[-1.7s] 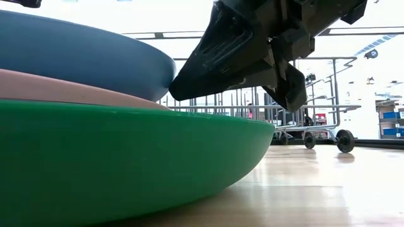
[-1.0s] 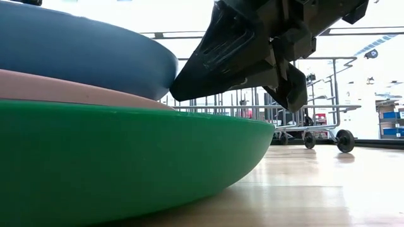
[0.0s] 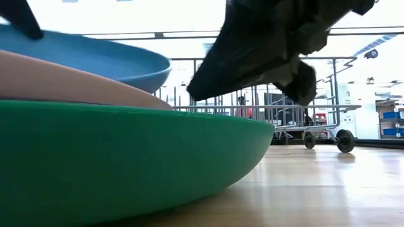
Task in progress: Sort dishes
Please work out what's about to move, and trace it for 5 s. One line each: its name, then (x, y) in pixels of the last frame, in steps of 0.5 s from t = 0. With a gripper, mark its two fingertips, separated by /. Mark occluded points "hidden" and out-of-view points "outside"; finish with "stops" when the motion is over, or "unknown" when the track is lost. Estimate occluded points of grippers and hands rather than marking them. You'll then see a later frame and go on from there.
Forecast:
blue plate: (76, 63) hidden hidden hidden (160, 9) (161, 45) (182, 57) (177, 69) (176, 72) (175, 74) (177, 86)
pink plate: (63, 94) (68, 95) (72, 97) (76, 98) stops
robot's left gripper: (43, 24)/(43, 24) outside outside outside outside (154, 22)/(154, 22) (169, 39)/(169, 39) (168, 47)/(168, 47) (170, 52)/(170, 52) (170, 55)/(170, 55) (173, 67)/(173, 67)
robot's right gripper: (195, 95)/(195, 95) (239, 47)/(239, 47) outside outside outside (259, 34)/(259, 34) (249, 16)/(249, 16) (254, 33)/(254, 33) (255, 50)/(255, 50) (257, 57)/(257, 57) (259, 65)/(259, 65)

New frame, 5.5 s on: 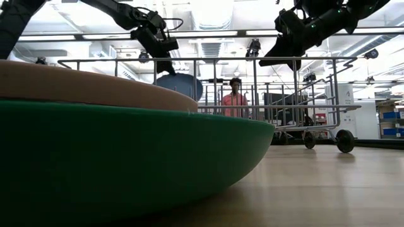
blue plate: (178, 90) (178, 93) (177, 98) (176, 102) stops
robot's left gripper: (174, 72)/(174, 72) (174, 75)/(174, 75) (172, 81)/(172, 81) (171, 84)/(171, 84) (170, 85)/(170, 85) (167, 86)/(168, 88) (160, 89)/(161, 92) (152, 84)/(154, 86) (162, 64)/(163, 63) (184, 32)/(184, 28) (194, 7)/(198, 1)
robot's right gripper: (259, 65)/(259, 65) (259, 65)/(259, 65) (259, 65)/(259, 65) (259, 65)/(259, 65) (259, 65)/(259, 65) (259, 65)/(259, 65) (259, 65)/(259, 65) (260, 67)/(260, 67) (261, 68)/(261, 68) (261, 66)/(261, 66) (261, 52)/(261, 52)

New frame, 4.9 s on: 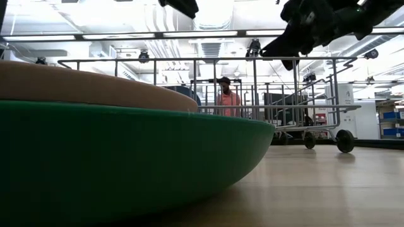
robot's left gripper: (193, 14)/(196, 8) outside (190, 21)/(204, 15) (23, 18)/(40, 8) outside/(5, 9) outside/(0, 72) (35, 46)/(38, 48) outside outside outside outside
robot's right gripper: (259, 55)/(259, 55) (278, 41)/(278, 41) (320, 35)/(320, 35) (328, 52)/(328, 52) (327, 49)/(327, 49) (317, 46)/(317, 46) (303, 47)/(303, 47) (302, 34)/(302, 34) outside outside outside

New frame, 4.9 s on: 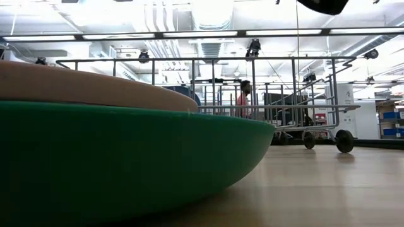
pink plate: (76, 98) (76, 98) (76, 98) (76, 98) (76, 98) (73, 91) (69, 85) (77, 56) (85, 26) (82, 1) (117, 5)
robot's left gripper: outside outside outside outside outside/(2, 97) outside/(0, 113) (4, 112)/(5, 112) (19, 81)/(19, 81) (49, 18)/(49, 18) outside outside
robot's right gripper: outside outside (261, 2)/(261, 2) (262, 2)/(262, 2) (262, 3)/(262, 3) (262, 3)/(262, 3) (262, 4)/(262, 4) (262, 4)/(262, 4) outside outside outside

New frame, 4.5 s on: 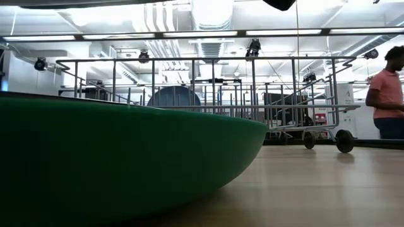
pink plate: (82, 1) (117, 5) (151, 9) (170, 7) (200, 5) (231, 1) (235, 9) (233, 29) (233, 44) (234, 52) (235, 57)
robot's left gripper: outside outside outside outside outside outside outside (99, 2)/(106, 3) (116, 8)/(124, 16) (111, 19)/(121, 29) (108, 24)/(117, 34)
robot's right gripper: outside outside outside outside outside outside outside (248, 32)/(248, 33) (247, 50)/(249, 51) (249, 46)/(251, 46) (247, 59)/(249, 59)

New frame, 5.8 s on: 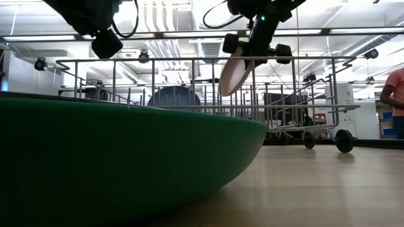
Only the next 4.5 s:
pink plate: (237, 71) (237, 72) (237, 74) (238, 73) (237, 73) (235, 73) (235, 75) (235, 76) (235, 77) (236, 80)
robot's right gripper: (247, 69)/(249, 69) (246, 79)/(247, 79) (246, 72)/(248, 72) (247, 69)/(249, 70) (245, 71)/(247, 71) (244, 72)/(246, 72) (245, 74)/(247, 74) (245, 75)/(247, 75) (245, 76)/(247, 76) (247, 81)/(249, 81)

